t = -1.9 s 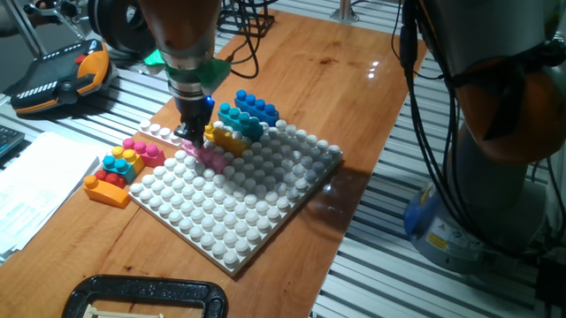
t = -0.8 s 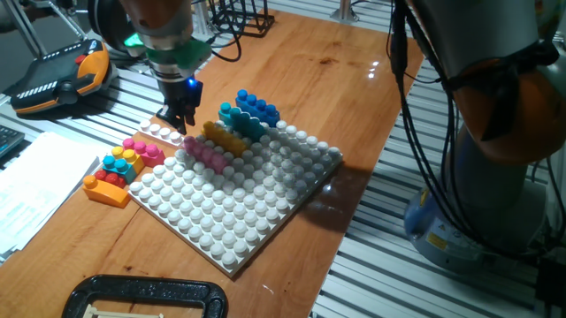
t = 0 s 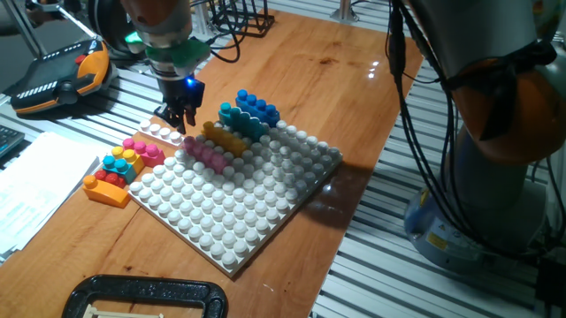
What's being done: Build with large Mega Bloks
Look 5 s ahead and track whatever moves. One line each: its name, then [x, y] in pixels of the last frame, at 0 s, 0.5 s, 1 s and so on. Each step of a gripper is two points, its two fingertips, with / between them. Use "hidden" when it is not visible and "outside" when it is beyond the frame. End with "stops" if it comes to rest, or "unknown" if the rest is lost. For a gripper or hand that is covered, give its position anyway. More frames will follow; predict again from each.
white four-stud block: [160, 137] [160, 137] [160, 137] [160, 137] [160, 137] [161, 137] [160, 135] [160, 125] [165, 127] [176, 139] [178, 141]
gripper: [183, 129]/[191, 122] [171, 126]/[179, 119] [153, 125]/[167, 113] [150, 128]/[164, 117] [152, 133]/[165, 122] [155, 132]/[163, 125] [155, 129]/[161, 123] [154, 120]/[160, 114] [158, 120]/[165, 114] [167, 130]/[175, 124] [171, 134]/[180, 128]

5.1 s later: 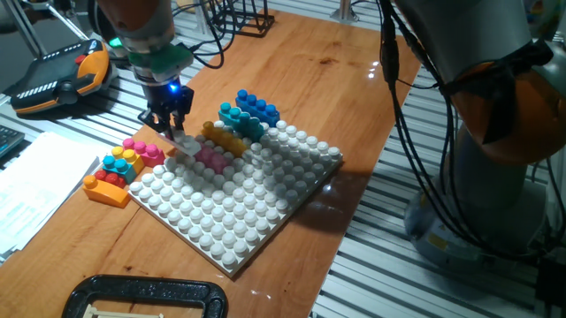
white four-stud block: [179, 141] [179, 141] [187, 157] [191, 167] [191, 171] [190, 173] [192, 177] [195, 178] stops
gripper: [171, 134]/[180, 128] [172, 135]/[180, 129] [178, 148]/[186, 142] [182, 159]/[191, 153] [181, 162]/[189, 156] [181, 165]/[189, 159] [184, 169]/[192, 163] [185, 173]/[193, 167] stops

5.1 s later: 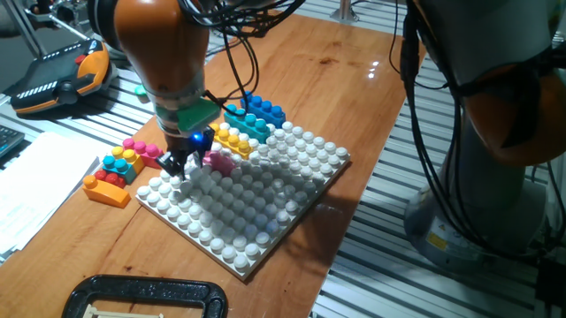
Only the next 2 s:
gripper: [185, 174]/[197, 165] [177, 160]/[194, 148] [174, 129]/[183, 122] [174, 117]/[182, 109] [174, 110]/[182, 102]

